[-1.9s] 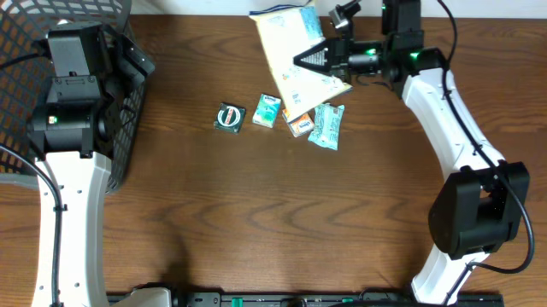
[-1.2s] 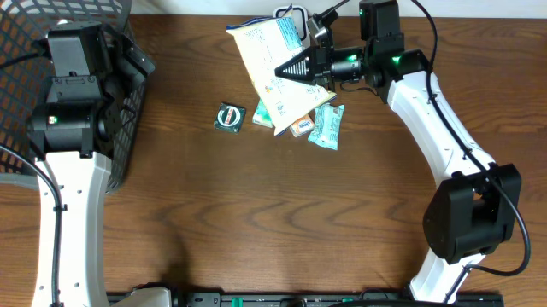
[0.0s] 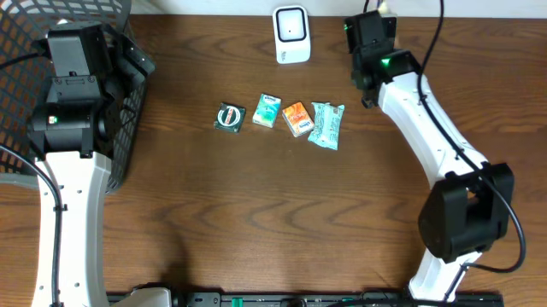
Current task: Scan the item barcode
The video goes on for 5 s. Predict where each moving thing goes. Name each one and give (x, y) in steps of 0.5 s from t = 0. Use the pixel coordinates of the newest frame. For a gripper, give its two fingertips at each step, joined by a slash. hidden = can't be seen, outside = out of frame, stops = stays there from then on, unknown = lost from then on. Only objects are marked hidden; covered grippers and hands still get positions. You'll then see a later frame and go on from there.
yellow snack bag: (383, 17) (378, 67) (373, 107) (369, 107) (366, 107) (361, 101) (360, 75) (303, 34) (291, 14) (295, 19) (364, 27)
right gripper: (374, 38)/(379, 41) (368, 73)/(373, 76) (368, 96)/(372, 102) (393, 71)/(387, 90) (370, 104)/(377, 107) (367, 104)/(371, 107) (366, 79)/(370, 81) (314, 32)/(316, 36) (300, 10)/(303, 15) (304, 15)/(307, 20) (373, 26)/(375, 30)

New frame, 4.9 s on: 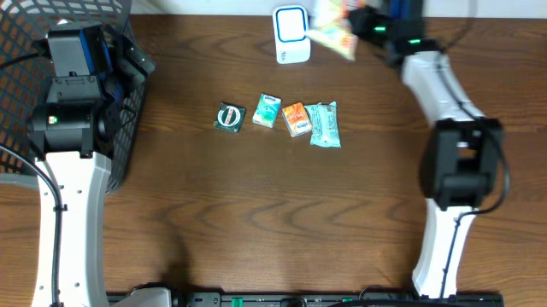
yellow snack bag: (338, 20) (468, 55) (474, 74) (478, 84) (481, 87) (484, 90) (487, 93) stops
right gripper: (348, 17)/(350, 21) (473, 60)/(475, 64) (470, 58)/(481, 77) (464, 66)/(475, 86) (458, 79)/(463, 93) (421, 79)/(421, 94) (376, 76)/(372, 94) (331, 72)/(323, 95) (335, 89)/(334, 109) (333, 111)/(334, 127) (332, 130)/(338, 132)

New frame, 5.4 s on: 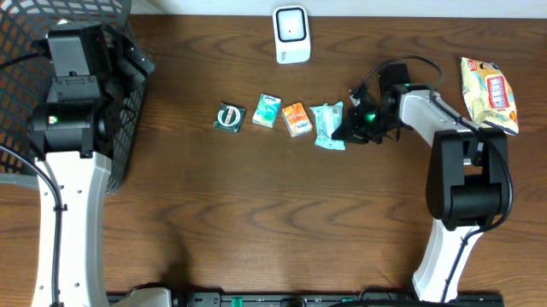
light teal wipes packet: (329, 126) (357, 117) hidden (333, 119) (329, 119) (373, 116) (373, 116) (374, 117) (374, 119) (344, 117) (335, 122)
right gripper: (332, 136)/(336, 136) (349, 121)/(353, 125) (337, 123)/(342, 128) (321, 124)/(329, 135) (314, 124)/(322, 138) (359, 96)/(356, 116) (352, 101)/(350, 119) (358, 111)/(359, 122) (363, 121)/(368, 125) (337, 117)/(341, 121) (329, 120)/(333, 122)

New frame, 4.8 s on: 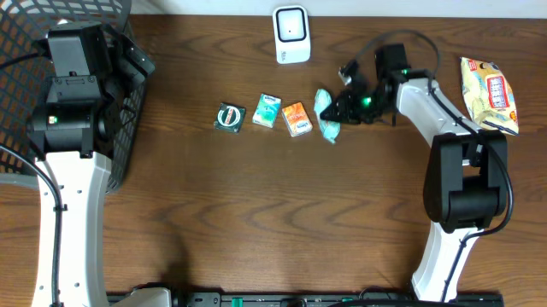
light teal wipes packet: (327, 116) (349, 131) (353, 134) (350, 134) (344, 123) (333, 93) (319, 55) (304, 15) (307, 20) (337, 29) (416, 76)
right gripper: (320, 115)/(325, 118) (342, 127)/(345, 130) (366, 119)/(378, 129) (351, 127)/(358, 132) (338, 120)/(342, 122) (329, 92)/(333, 94) (318, 55)/(321, 59) (303, 16)/(306, 20) (303, 23)/(306, 26) (338, 32)/(341, 35) (418, 67)/(424, 71)

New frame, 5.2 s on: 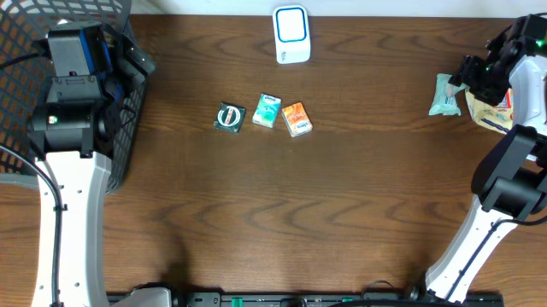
yellow snack bag: (491, 96) (491, 96) (491, 96) (491, 96) (501, 96) (510, 96) (519, 97) stops
light teal wipes packet: (448, 95) (448, 95) (450, 95) (450, 95) (462, 98) (474, 102) (482, 104) stops
right gripper: (450, 81)/(457, 85) (395, 64)/(408, 69) (335, 64)/(334, 84) (376, 72)/(375, 91) (410, 81)/(409, 99) (444, 89)/(442, 107) (449, 77)/(444, 95) (403, 65)/(411, 73) (344, 87)/(351, 100) (284, 108)/(291, 127) (285, 119)/(292, 138)

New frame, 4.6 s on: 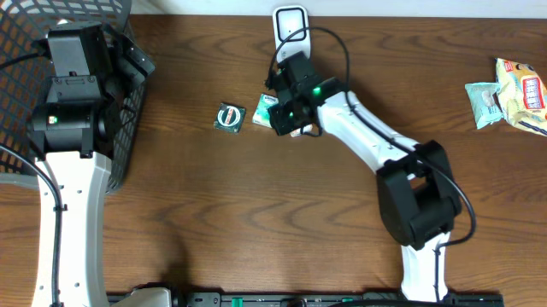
orange tissue pack: (297, 119) hidden (302, 120) (301, 115) (301, 109) (301, 103) hidden hidden (320, 116) (320, 115) (316, 111)
right gripper: (272, 113)/(279, 132) (289, 121)/(295, 139) (293, 118)/(296, 138) (295, 112)/(297, 133) (297, 105)/(298, 127) (296, 98)/(298, 121) (290, 95)/(291, 117) (303, 93)/(304, 115) (327, 92)/(330, 115) (327, 108)/(328, 132) (325, 93)/(326, 114)

